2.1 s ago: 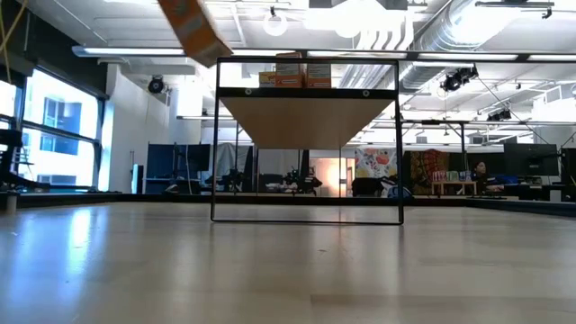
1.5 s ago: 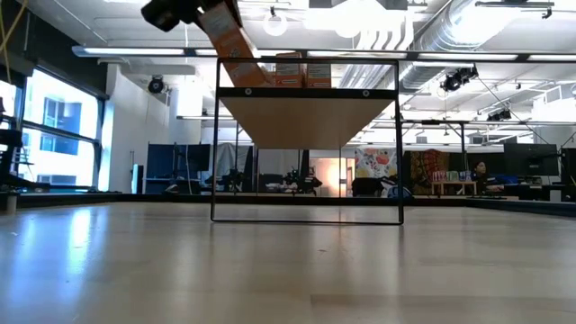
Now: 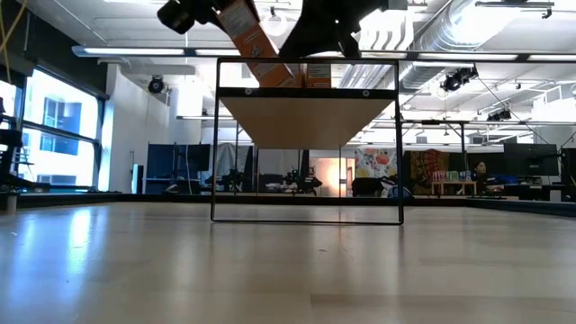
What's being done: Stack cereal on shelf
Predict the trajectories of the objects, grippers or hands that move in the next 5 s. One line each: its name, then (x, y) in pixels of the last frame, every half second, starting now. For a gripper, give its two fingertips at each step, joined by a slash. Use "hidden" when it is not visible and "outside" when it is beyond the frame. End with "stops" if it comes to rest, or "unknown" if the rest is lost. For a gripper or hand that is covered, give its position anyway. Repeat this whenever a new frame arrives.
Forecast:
orange cereal box: (257, 49) (258, 50) (258, 52) (258, 53) (258, 53) (256, 53) (257, 53) (257, 58) (258, 66) (259, 71) (264, 72)
robot's left gripper: (236, 38)/(255, 22) (235, 39)/(261, 15) (245, 11)/outside outside (229, 50)/(229, 49) (222, 46)/(222, 46) (227, 56)/(227, 56) (238, 68)/(238, 68) (237, 73)/(237, 73) (244, 73)/(244, 73) (251, 79)/(251, 79)
robot's right gripper: (278, 73)/(278, 73) (278, 75)/(278, 75) (282, 82)/(282, 82) (282, 81)/(282, 81) (277, 95)/(277, 95) (285, 49)/(285, 49) (257, 61)/(257, 61) (253, 78)/(253, 78) (255, 90)/(255, 90) (253, 88)/(253, 88) (256, 91)/(256, 91)

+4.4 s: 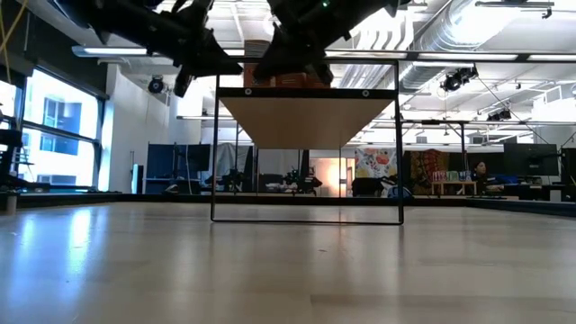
orange cereal box: (258, 70) (264, 72) (266, 73) (267, 74) stops
robot's left gripper: (240, 71)/(240, 71) (252, 80)/(252, 80) (251, 79)/(251, 79) (251, 79)/(251, 79) (253, 58)/(253, 58) (269, 75)/(269, 75) (271, 84)/(271, 84) (271, 72)/(271, 72) (238, 21)/(238, 21) (218, 49)/(218, 49) (199, 66)/(199, 66)
robot's right gripper: (254, 89)/(254, 89) (255, 90)/(255, 90) (260, 96)/(260, 96) (259, 85)/(259, 85) (306, 36)/(306, 36) (311, 41)/(311, 41) (312, 42)/(312, 42) (322, 22)/(322, 22) outside (418, 27)/(418, 27) (442, 50)/(442, 50)

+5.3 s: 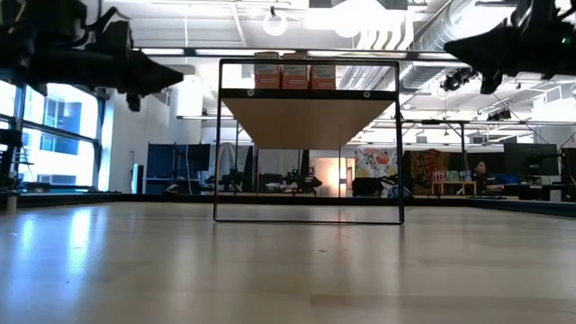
robot's left gripper: (185, 77)/(185, 77) (164, 91)/(164, 91) (153, 83)/(153, 83) (153, 93)/(153, 93) stops
robot's right gripper: (437, 61)/(437, 61) (433, 74)/(433, 74) (431, 83)/(431, 83) (430, 114)/(430, 114) stops

